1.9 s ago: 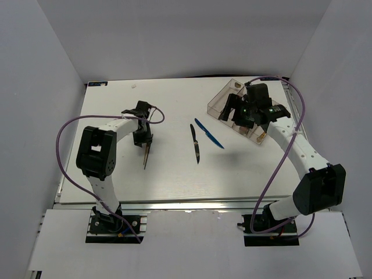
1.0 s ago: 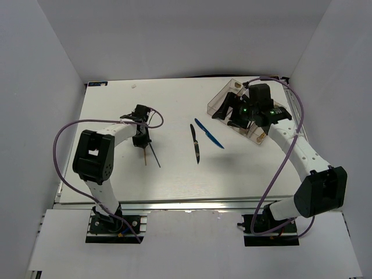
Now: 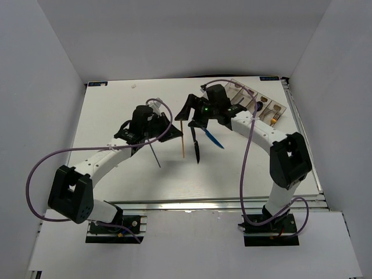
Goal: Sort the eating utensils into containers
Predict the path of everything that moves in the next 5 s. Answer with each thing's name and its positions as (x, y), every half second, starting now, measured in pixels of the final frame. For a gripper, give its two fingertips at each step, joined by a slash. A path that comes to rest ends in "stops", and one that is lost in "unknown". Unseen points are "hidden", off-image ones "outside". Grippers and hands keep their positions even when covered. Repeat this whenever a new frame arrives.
orange chopstick: (183, 137) (193, 133) (232, 108) (234, 107) (236, 110) (236, 110) (236, 110) hidden (236, 110) stops
dark blue chopstick: (153, 151) (153, 151) (153, 151) (153, 151) (153, 151) (153, 151) (153, 151) (166, 157) (191, 151) (196, 150) (197, 149)
robot's left gripper: (182, 133)/(182, 133) (173, 131)/(187, 124) (149, 143)/(166, 138) (146, 145)/(164, 140) (147, 145)/(164, 140) (148, 152)/(162, 148) (149, 146)/(150, 145) (167, 150)/(167, 150) (193, 141)/(193, 141) (197, 138)/(197, 138) (197, 139)/(197, 139)
robot's right gripper: (176, 119)/(188, 124) (187, 120)/(187, 120) (243, 92)/(243, 93) (245, 91)/(246, 91) (240, 86)/(253, 95) (235, 87)/(251, 95) (227, 111)/(243, 118) (205, 121)/(218, 127) (187, 132)/(199, 138) (187, 129)/(199, 133) (193, 128)/(195, 129)

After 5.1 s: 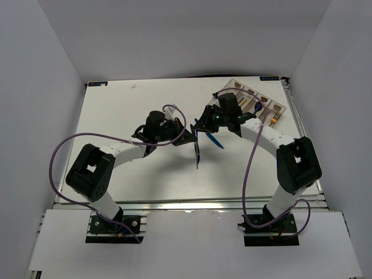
dark blue chopstick: (197, 149) (204, 136) (234, 111) (240, 103) (236, 105) stops
robot's left gripper: (197, 139)/(197, 139) (191, 135)/(202, 130) (176, 141)/(192, 135) (173, 147)/(188, 142) (175, 146)/(191, 140) (174, 138)/(191, 134) (183, 134)/(197, 131) (187, 135)/(194, 135) (189, 136)/(192, 136) (187, 140)/(193, 138) (186, 142)/(191, 141)
robot's right gripper: (193, 128)/(195, 129) (202, 119)/(202, 120) (248, 93)/(248, 93) (250, 86)/(250, 86) (246, 82)/(254, 89) (236, 91)/(253, 98) (246, 124)/(264, 131) (240, 131)/(258, 137) (236, 132)/(254, 138) stops

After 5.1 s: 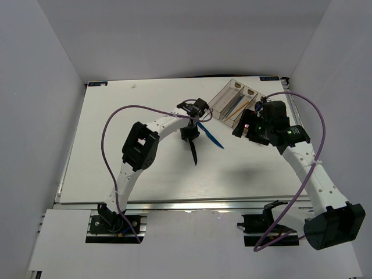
black knife: (192, 145) (192, 145) (191, 145) (191, 144) (189, 143) (188, 144) (188, 148) (189, 154) stops
robot's left gripper: (186, 142)/(191, 141) (184, 141)/(191, 140) (184, 140)/(190, 139) (183, 137)/(189, 136) (184, 136)/(186, 136) (185, 136)/(188, 136) (187, 140)/(190, 139) (188, 146)/(191, 146) (187, 149)/(190, 148) (189, 142)/(191, 142) (190, 144)/(193, 144)
robot's right gripper: (233, 132)/(251, 138) (231, 133)/(248, 138) (231, 133)/(248, 138) (231, 134)/(248, 138) (230, 134)/(247, 139) (225, 135)/(240, 139) (215, 138)/(227, 143) (213, 129)/(223, 136) (205, 135)/(215, 142) (205, 136)/(216, 142) (200, 131)/(210, 137)

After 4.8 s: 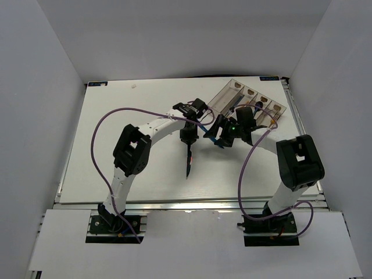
black knife: (189, 156) (192, 157) (196, 159) (199, 159) (200, 160) (200, 162) (209, 125) (229, 91) (228, 93) (227, 104) (227, 105)
robot's left gripper: (188, 143)/(191, 143) (193, 145)/(196, 145) (196, 146)/(199, 146) (199, 144)/(202, 144) (202, 142)/(204, 142) (202, 137)/(203, 137) (163, 116)/(182, 111) (151, 141)/(170, 137) (160, 140)/(179, 136) (162, 137)/(181, 134) (144, 135)/(163, 129)
robot's right gripper: (204, 136)/(214, 142) (198, 131)/(207, 138) (196, 133)/(203, 140) (196, 130)/(199, 134) (197, 136)/(198, 137) (198, 140)/(198, 140) (215, 105)/(215, 105) (244, 75)/(244, 75) (239, 77)/(240, 77) (236, 74)/(246, 83) (214, 81)/(230, 82)

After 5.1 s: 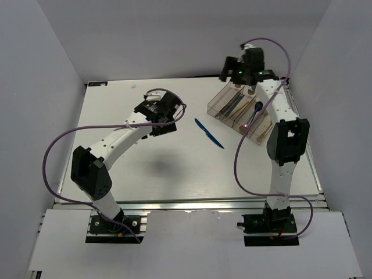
blue knife: (209, 134) (209, 134) (209, 134) (209, 134) (209, 134) (207, 135) (205, 137) (201, 139) (206, 122) (225, 96) (226, 91)
robot's left gripper: (147, 135)/(166, 130) (137, 148)/(156, 142) (144, 150)/(164, 146) (147, 148)/(166, 144) (146, 150)/(166, 147) (146, 151)/(165, 148) (147, 150)/(166, 147) (145, 150)/(164, 147) (145, 150)/(164, 146) (144, 152)/(163, 148) (145, 155)/(164, 151)
robot's right gripper: (220, 78)/(235, 80) (192, 126)/(205, 119) (194, 126)/(202, 122) (198, 129)/(203, 126) (199, 131)/(204, 128) (199, 130)/(202, 129) (198, 130)/(200, 129) (196, 130)/(198, 130) (205, 111)/(208, 111) (231, 84)/(233, 86) (231, 83)/(232, 84)

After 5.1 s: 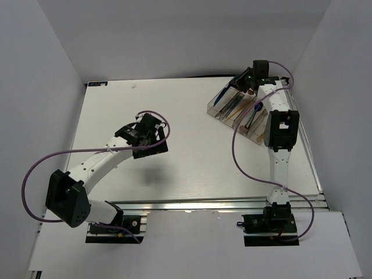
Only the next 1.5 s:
blue knife: (226, 90) (227, 101) (224, 103) (224, 103)
robot's left gripper: (145, 155)/(164, 151) (146, 148)/(164, 144) (120, 125)/(140, 119) (97, 113)/(117, 104)
robot's right gripper: (231, 83)/(232, 84) (227, 82)/(236, 92) (238, 74)/(252, 82) (253, 115)/(273, 118)

